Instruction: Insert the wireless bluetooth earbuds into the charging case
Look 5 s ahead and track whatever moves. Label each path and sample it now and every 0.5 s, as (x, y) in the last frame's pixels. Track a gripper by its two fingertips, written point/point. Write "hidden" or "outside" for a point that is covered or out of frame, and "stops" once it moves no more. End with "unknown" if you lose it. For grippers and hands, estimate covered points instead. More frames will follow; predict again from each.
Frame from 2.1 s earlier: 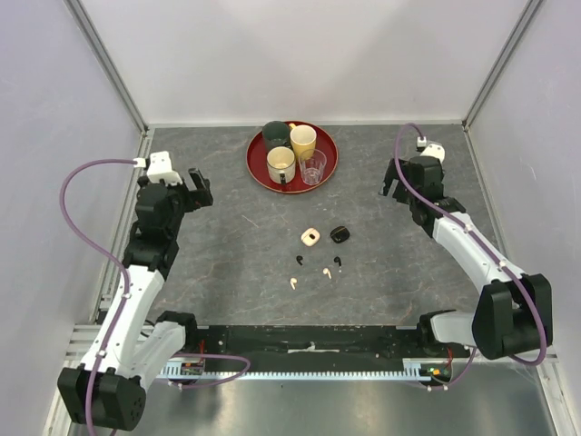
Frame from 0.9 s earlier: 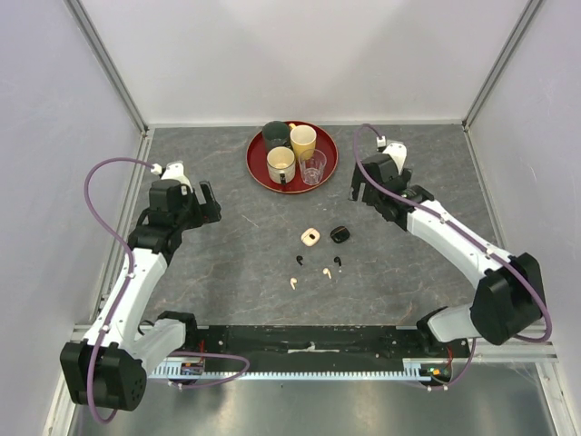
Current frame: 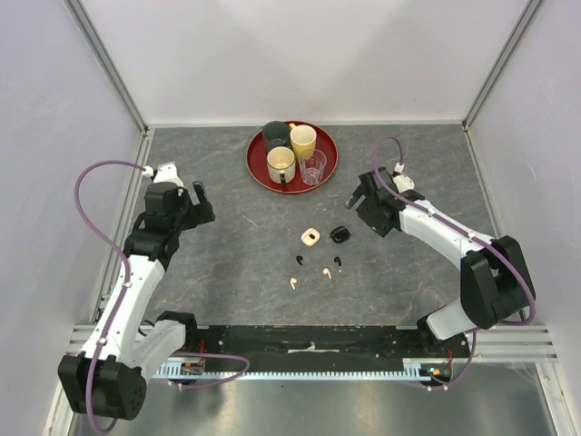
robot's left gripper: (179, 214)/(209, 206) (177, 214)/(207, 205) (177, 214)/(207, 205) (178, 215)/(208, 206) (180, 216)/(210, 208) (182, 216)/(212, 208) (183, 217)/(212, 209) (186, 216)/(215, 209) (190, 215)/(219, 208) (195, 214)/(223, 208) (198, 211)/(226, 206)
robot's right gripper: (351, 207)/(373, 226) (348, 217)/(367, 236) (343, 222)/(361, 241) (339, 224)/(355, 243) (338, 226)/(349, 241) (338, 225)/(349, 240) (341, 227)/(350, 239) (341, 227)/(349, 238) (342, 227)/(351, 237) (346, 225)/(356, 235) (349, 215)/(358, 226)

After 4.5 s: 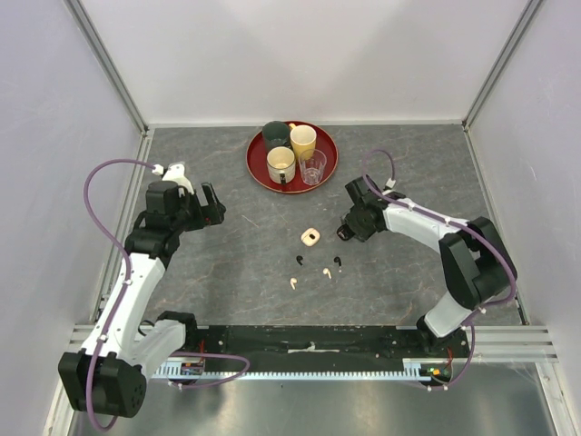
black charging case: (346, 232) (347, 225) (348, 219) (348, 221) (349, 222) (349, 224) (357, 232) (356, 231) (354, 231) (352, 228) (349, 223)
robot's left gripper: (195, 214)/(223, 208) (198, 211)/(226, 206) (205, 209)/(232, 206) (228, 217)/(250, 215) (272, 222)/(292, 224) (294, 224)/(312, 225) (286, 216)/(304, 217) (282, 220)/(301, 219) (281, 219)/(301, 218) (282, 219)/(302, 218) (290, 218)/(311, 217)
robot's right gripper: (346, 224)/(356, 234) (349, 215)/(359, 226) (349, 210)/(358, 221) (349, 208)/(359, 219) (340, 207)/(349, 218) (341, 210)/(348, 222) (360, 225)/(366, 238) (360, 224)/(365, 237) (355, 219)/(363, 237) (357, 224)/(361, 234) (352, 219)/(357, 230)

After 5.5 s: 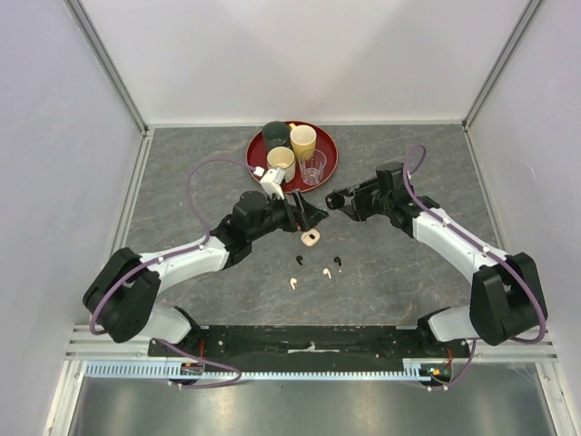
black charging case: (335, 200) (330, 198) (330, 197) (330, 197) (329, 196) (321, 191) (307, 189) stops
robot's left gripper: (310, 212)/(327, 213) (324, 206)/(339, 207) (325, 200)/(337, 202) (329, 200)/(336, 201) (330, 201)/(335, 201) (323, 194)/(329, 196) (298, 185)/(302, 188) (302, 197)/(305, 202) stops
robot's right gripper: (337, 194)/(340, 206) (330, 192)/(333, 205) (330, 192)/(333, 205) (330, 192)/(333, 205) (331, 192)/(334, 204) (320, 184)/(335, 206) (315, 185)/(331, 195) (310, 174)/(317, 192) (308, 180)/(315, 200) (305, 185)/(310, 203) (305, 185)/(309, 201)

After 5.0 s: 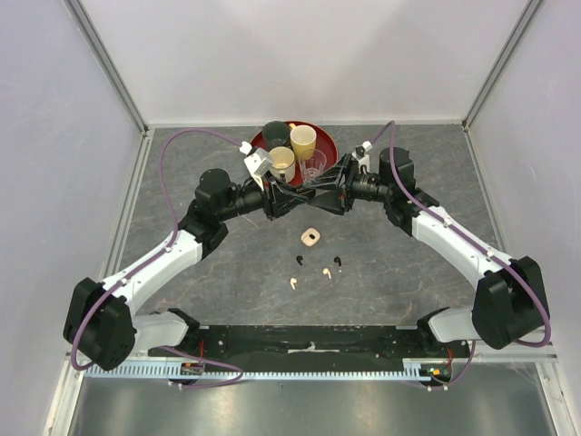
black charging case: (306, 192) (307, 192) (308, 193) (308, 193) (308, 190) (309, 190) (309, 189) (308, 190) (303, 196) (290, 209) (290, 210)
robot's left gripper: (304, 193)/(307, 198) (305, 193)/(309, 199) (306, 194)/(309, 199) (305, 190)/(310, 197) (303, 191)/(310, 200) (305, 187)/(310, 195) (307, 187)/(312, 194) (309, 189)/(312, 193) (306, 196)/(309, 200) (292, 209)/(295, 215) (291, 207)/(294, 214)
robot's right gripper: (305, 185)/(309, 201) (305, 185)/(308, 200) (305, 186)/(308, 199) (306, 186)/(307, 200) (308, 183)/(307, 197) (308, 183)/(307, 198) (308, 183)/(307, 197) (309, 182)/(307, 197) (306, 176)/(307, 202) (311, 180)/(329, 183) (304, 215)/(321, 204)

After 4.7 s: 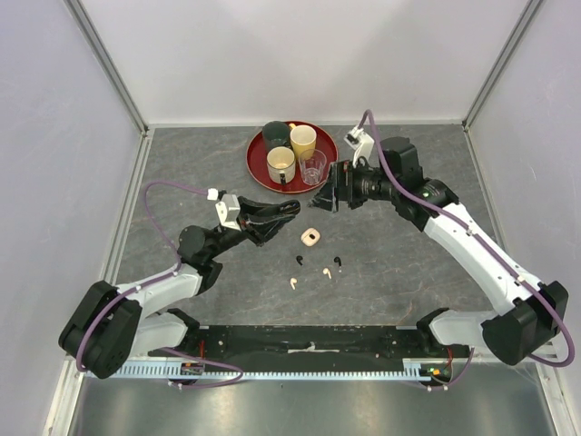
black charging case: (290, 208) (290, 212) (290, 214) (290, 212) (288, 211) (285, 212) (284, 214) (277, 214) (269, 217) (266, 220) (266, 221)
robot's left gripper: (291, 207)/(294, 214) (292, 210)/(295, 217) (293, 213)/(296, 220) (294, 209)/(297, 217) (292, 209)/(295, 216) (291, 214)/(293, 222) (288, 215)/(290, 222) (280, 213)/(284, 220) (272, 220)/(275, 227) stops
robot's right gripper: (309, 203)/(329, 196) (301, 215)/(319, 205) (299, 211)/(317, 202) (295, 215)/(313, 204) (292, 213)/(311, 203) (285, 206)/(303, 200) (282, 201)/(298, 196) (305, 179)/(326, 178) (343, 229)/(356, 228) (338, 249)/(350, 246) (334, 255)/(345, 251)

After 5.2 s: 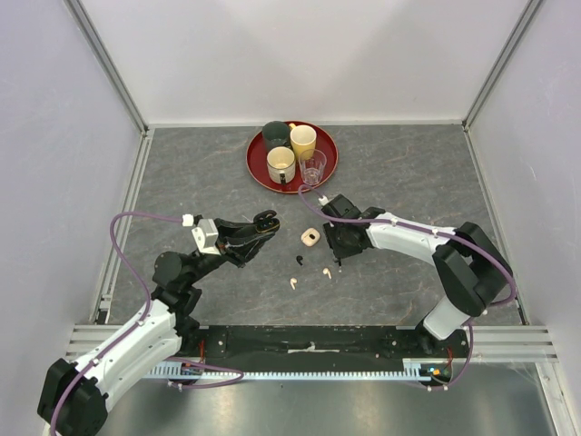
black earbud: (338, 261) (338, 261) (339, 261) (337, 254) (330, 220) (322, 193) (297, 207) (283, 215) (276, 219) stops
robot's right gripper: (335, 258)/(345, 255) (335, 261)/(345, 258) (336, 259)/(342, 257) (336, 258)/(340, 257) (330, 216)/(335, 215) (323, 188)/(327, 185) (294, 210)/(298, 205) (278, 217)/(282, 212) stops

